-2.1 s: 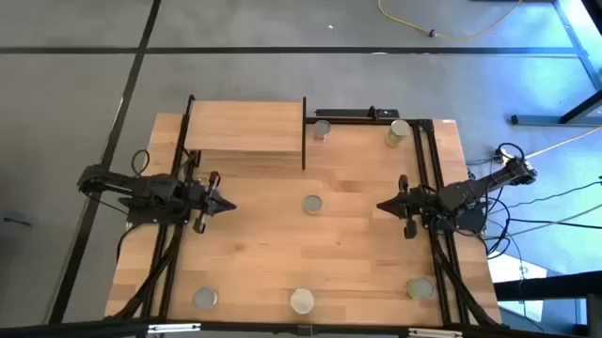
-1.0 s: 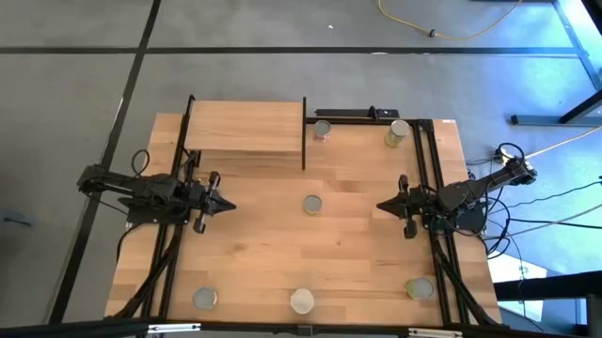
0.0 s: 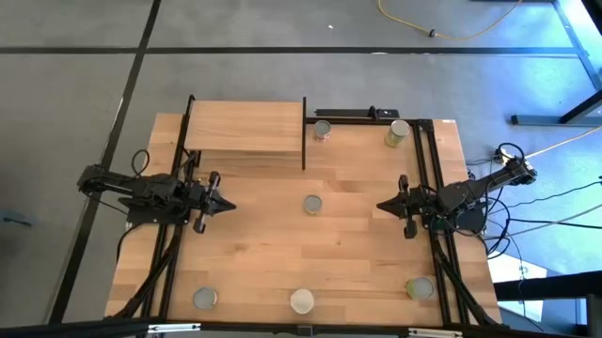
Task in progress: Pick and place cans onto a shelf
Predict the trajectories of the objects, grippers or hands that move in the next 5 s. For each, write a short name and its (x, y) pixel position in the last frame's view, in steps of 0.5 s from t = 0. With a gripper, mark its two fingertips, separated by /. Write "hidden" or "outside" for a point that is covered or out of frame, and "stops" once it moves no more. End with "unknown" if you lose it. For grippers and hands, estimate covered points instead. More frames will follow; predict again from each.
robot's left gripper: (237, 208)/(237, 208) (235, 205)/(235, 205) (229, 187)/(229, 187) (235, 179)/(235, 179) (244, 168)/(244, 170) (247, 168)/(247, 171) (246, 172)/(246, 174) (251, 188)/(251, 191) (260, 213)/(260, 216) (290, 259)/(289, 262) (294, 278)/(294, 282)
robot's right gripper: (377, 206)/(377, 206) (378, 197)/(378, 197) (380, 187)/(380, 186) (392, 175)/(392, 174) (391, 185)/(391, 184) (389, 188)/(389, 187) (389, 188)/(389, 187) (389, 185)/(389, 184) (391, 186)/(391, 185) (389, 191)/(389, 190) (387, 192)/(387, 191)

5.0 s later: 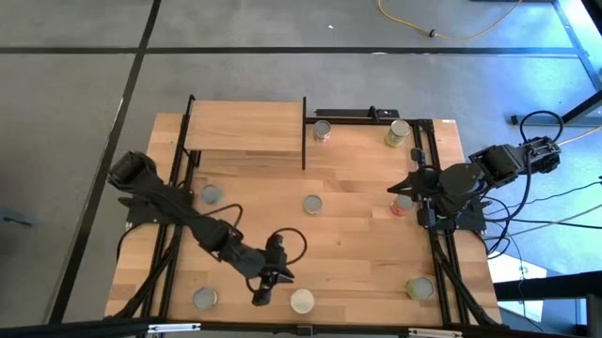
robot's left gripper: (294, 278)/(294, 282) (295, 282)/(295, 285) (298, 286)/(297, 289) (301, 286)/(301, 289) (298, 287)/(298, 290) (297, 288)/(297, 291) (299, 287)/(299, 289) (299, 290)/(298, 293) (291, 289)/(291, 292) (290, 271)/(291, 274) (300, 289)/(302, 292)
robot's right gripper: (387, 192)/(387, 191) (387, 192)/(387, 191) (387, 192)/(387, 191) (387, 192)/(387, 191) (386, 193)/(386, 192) (386, 193)/(386, 192) (386, 197)/(386, 196) (380, 205)/(380, 204) (356, 212)/(356, 211) (355, 206)/(355, 205) (355, 203)/(355, 202)

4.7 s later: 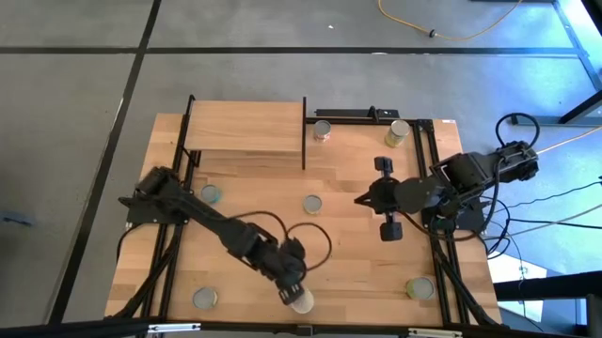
robot's left gripper: (292, 280)/(293, 282) (301, 287)/(302, 290) (300, 288)/(301, 291) (300, 287)/(301, 290) (300, 288)/(302, 291) (299, 287)/(300, 290) (298, 290)/(299, 293) (296, 294)/(297, 296) (295, 290)/(295, 290) (292, 272)/(292, 272) (268, 219)/(268, 219)
robot's right gripper: (355, 203)/(355, 202) (355, 203)/(355, 202) (355, 203)/(355, 202) (355, 203)/(355, 202) (355, 203)/(355, 202) (355, 203)/(355, 202) (355, 203)/(355, 202) (355, 203)/(355, 202) (355, 203)/(355, 202) (355, 201)/(355, 200) (357, 186)/(357, 185)

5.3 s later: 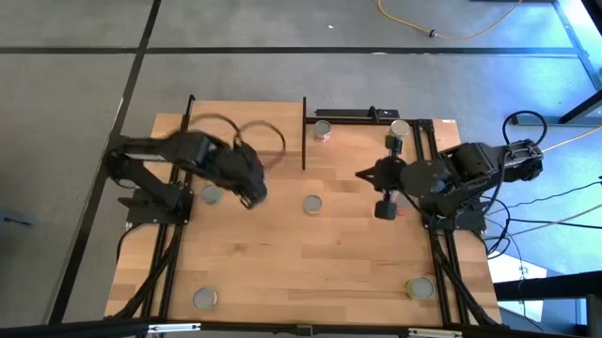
robot's left gripper: (248, 182)/(248, 182) (223, 124)/(223, 124) (199, 102)/(199, 102) (199, 98)/(199, 98) (200, 97)/(200, 97) (199, 98)/(199, 98) (200, 99)/(200, 99) (199, 99)/(201, 99) (203, 101)/(203, 101) (222, 109)/(222, 109) (225, 109)/(225, 109)
robot's right gripper: (356, 174)/(356, 173) (353, 151)/(353, 150) (353, 146)/(353, 145) stops

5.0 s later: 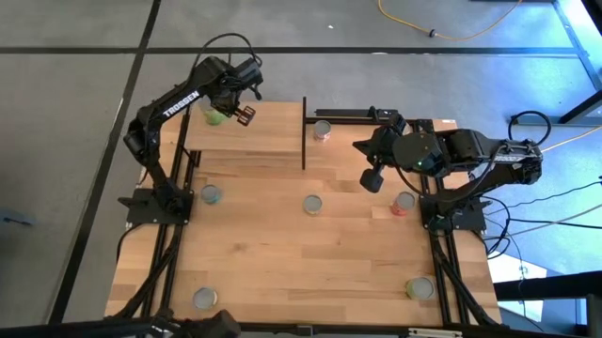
robot's left gripper: (225, 109)/(225, 109) (217, 105)/(217, 105) (210, 101)/(210, 101) (220, 103)/(220, 103) (242, 116)/(242, 116) (235, 112)/(235, 112) stops
robot's right gripper: (353, 145)/(353, 144) (352, 144)/(353, 143) (352, 144)/(353, 143) (353, 143)/(353, 142) (363, 132)/(366, 130) (387, 123)/(392, 122) (395, 122)/(400, 121) (395, 132)/(399, 129) (392, 133)/(396, 131) stops

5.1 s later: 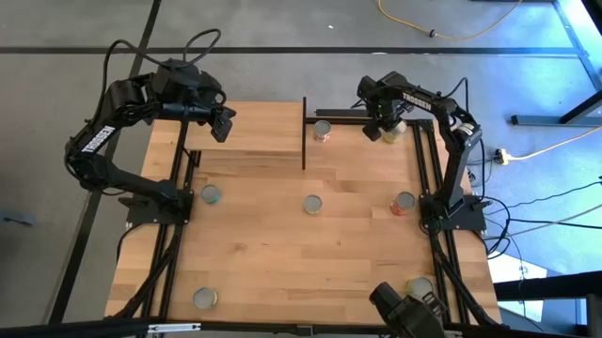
can with yellow-green label: (394, 131) (392, 128) (366, 119) (336, 127) (312, 142) (302, 143) (291, 143) (285, 156) (285, 183) (286, 195) (289, 198)
robot's left gripper: (236, 113)/(236, 113) (236, 113)/(236, 113) (236, 113)/(236, 113) (236, 114)/(236, 114) (238, 119)/(238, 119) (243, 125)/(243, 125) (257, 130)/(257, 130) (253, 123)/(253, 123) stops
robot's right gripper: (390, 131)/(390, 131) (389, 132)/(389, 132) (368, 120)/(368, 120) (344, 131)/(344, 131) (326, 148)/(326, 148) (317, 156)/(317, 156) (311, 159)/(311, 159) (296, 166)/(296, 166) (296, 186)/(296, 186) (296, 193)/(296, 193) (298, 195)/(297, 195)

